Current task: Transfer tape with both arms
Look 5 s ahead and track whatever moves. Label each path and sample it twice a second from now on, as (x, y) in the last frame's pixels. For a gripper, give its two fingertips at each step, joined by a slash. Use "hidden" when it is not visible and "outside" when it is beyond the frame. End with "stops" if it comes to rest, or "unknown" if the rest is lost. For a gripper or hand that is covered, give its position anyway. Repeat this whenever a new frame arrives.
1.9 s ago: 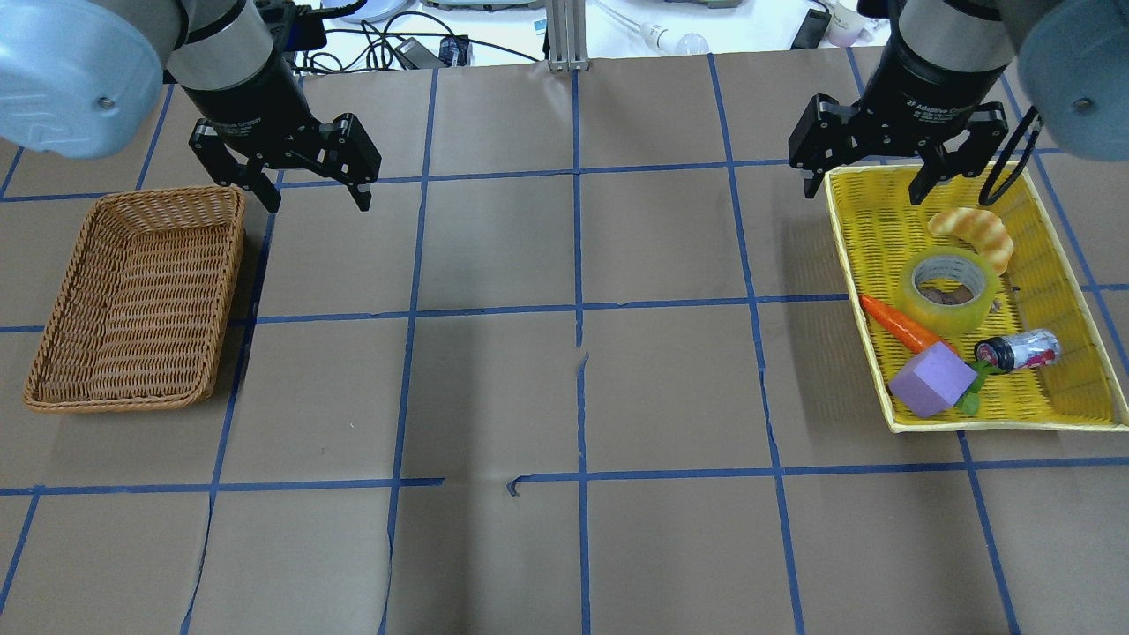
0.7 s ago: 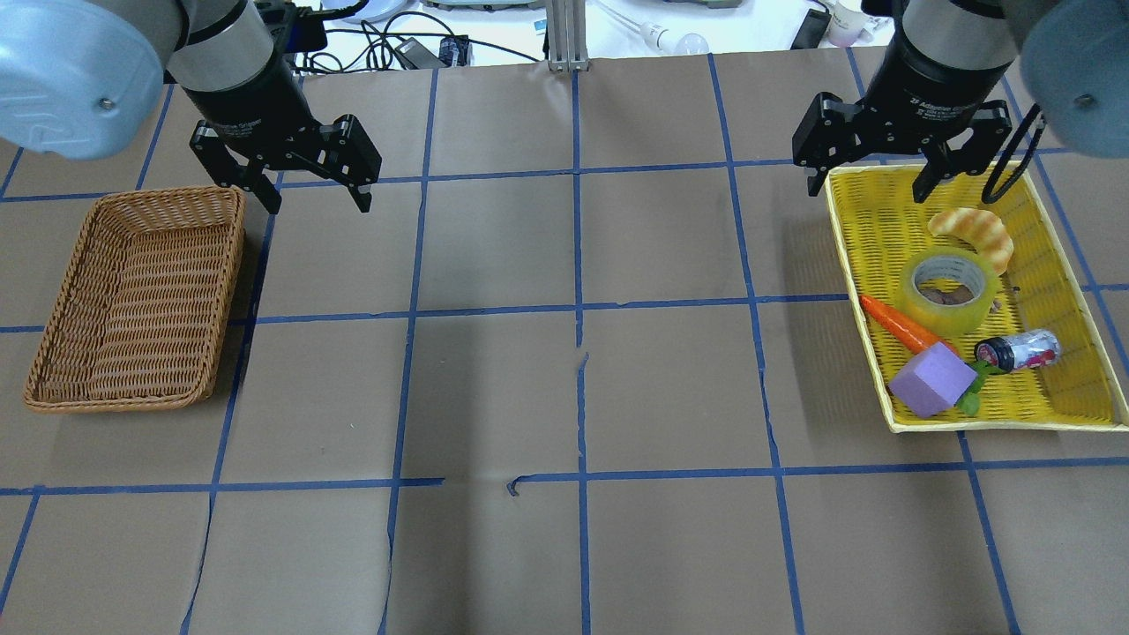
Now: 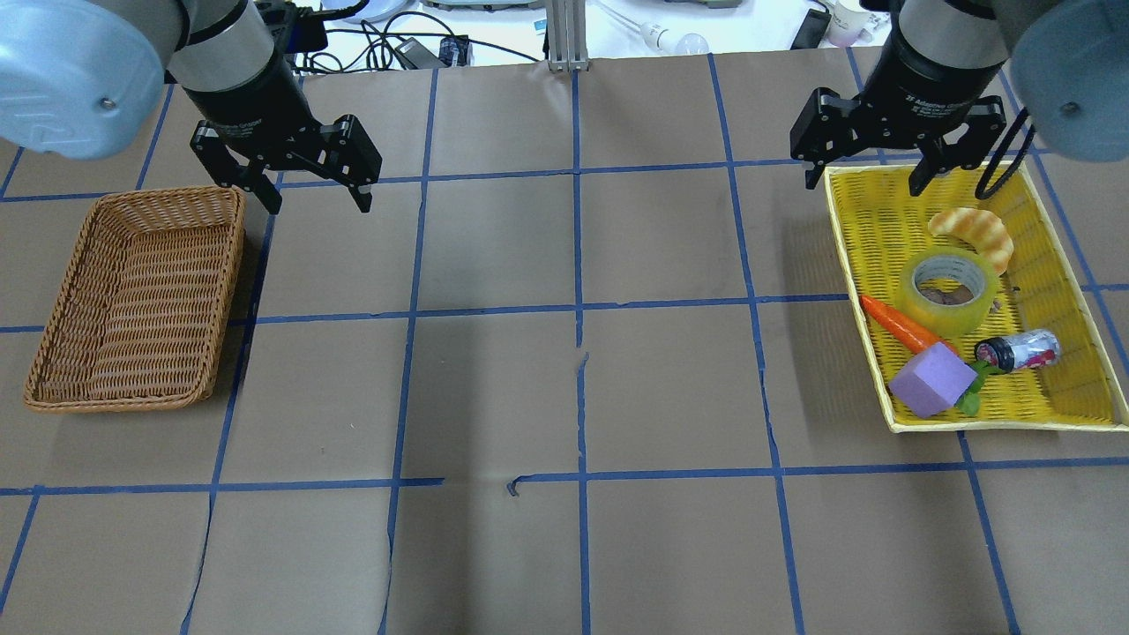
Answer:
yellow tape roll: (949, 291) (949, 291) (949, 291) (949, 291) (949, 291) (949, 291) (949, 291) (958, 288) (955, 241) (776, 217) (640, 269)
robot's right gripper: (813, 181)/(908, 188) (816, 187)/(911, 193) (833, 185)/(927, 192) (928, 184)/(1010, 183) (939, 217)/(1011, 210) (935, 277)/(1001, 269) (948, 295)/(997, 291) (987, 280)/(1003, 279) (982, 237)/(998, 236) (814, 212)/(831, 214) (632, 267)/(648, 270)

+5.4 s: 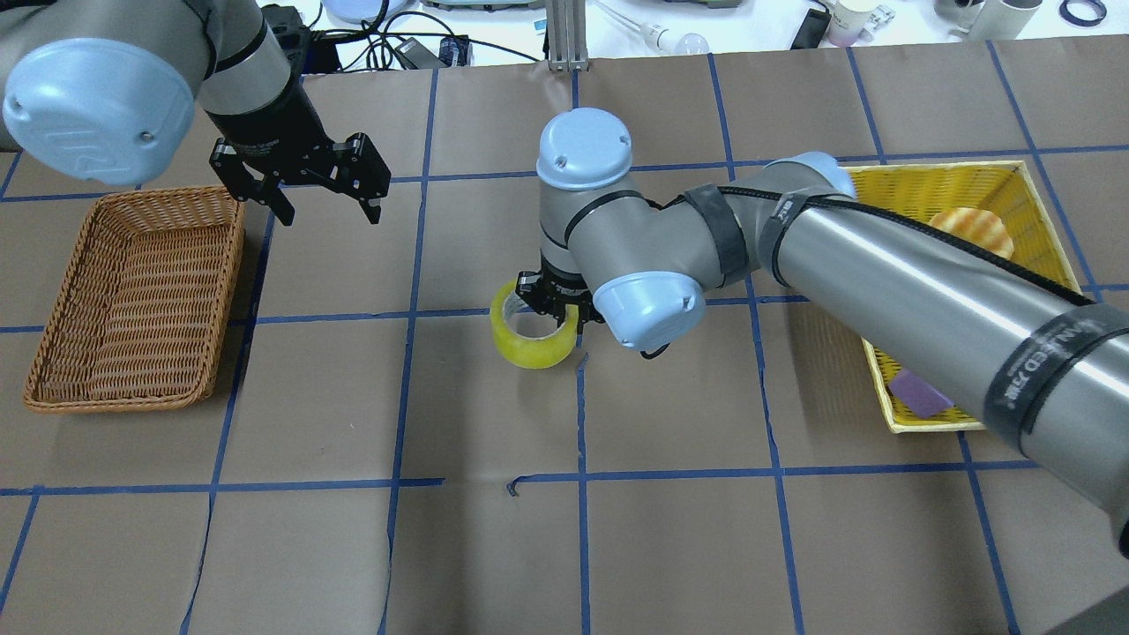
yellow tape roll: (534, 325) (516, 369) (515, 374) (515, 374) (515, 374) (513, 373) (512, 372) (475, 343) (349, 315) (201, 295) (131, 300)
robot's left gripper: (295, 219)/(374, 216) (295, 221)/(375, 219) (300, 227)/(379, 225) (376, 280)/(447, 276) (446, 338)/(510, 336) (457, 359)/(518, 359) (454, 368)/(501, 370) (452, 347)/(466, 349) (320, 291)/(334, 294) (165, 288)/(180, 292) (89, 290)/(103, 296)
robot's right gripper: (566, 323)/(581, 326) (527, 367)/(558, 371) (563, 289)/(632, 299) (701, 215)/(776, 223) (757, 202)/(840, 209) (781, 196)/(865, 207) (788, 197)/(873, 208) (790, 195)/(875, 207) (793, 189)/(878, 200) (797, 172)/(885, 180) (800, 192)/(894, 199)

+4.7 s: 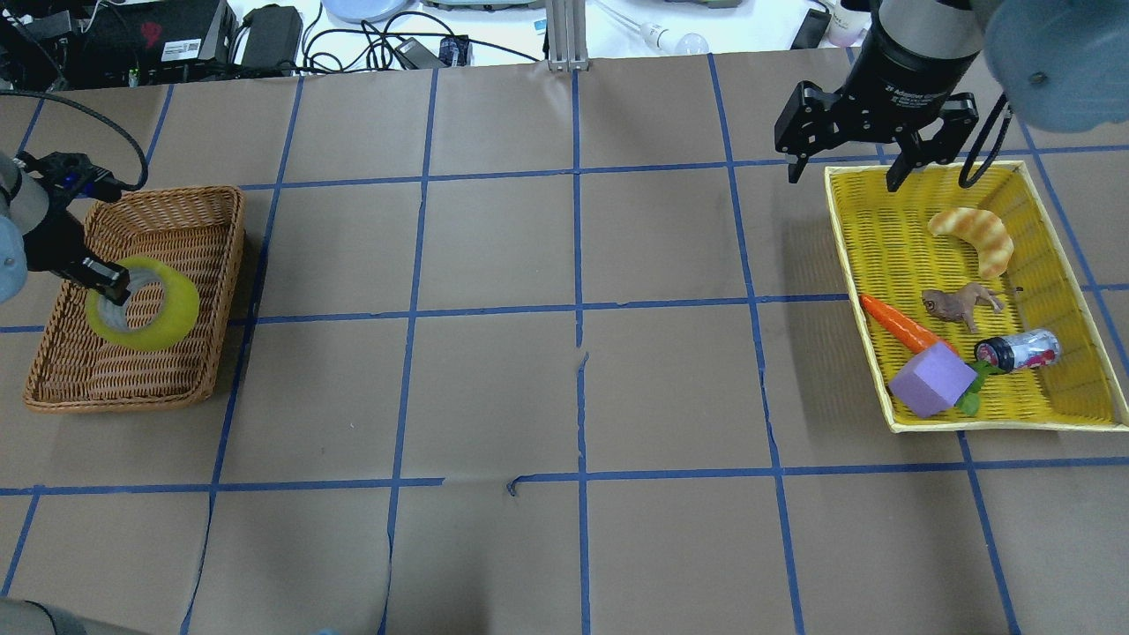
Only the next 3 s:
robot's left gripper: (113, 293)/(127, 298) (95, 286)/(109, 291) (116, 278)/(137, 286) (54, 229)/(115, 254) (125, 202)/(196, 217) (213, 204)/(294, 203) (264, 212)/(352, 208)
robot's right gripper: (795, 176)/(886, 184) (800, 203)/(896, 210) stops

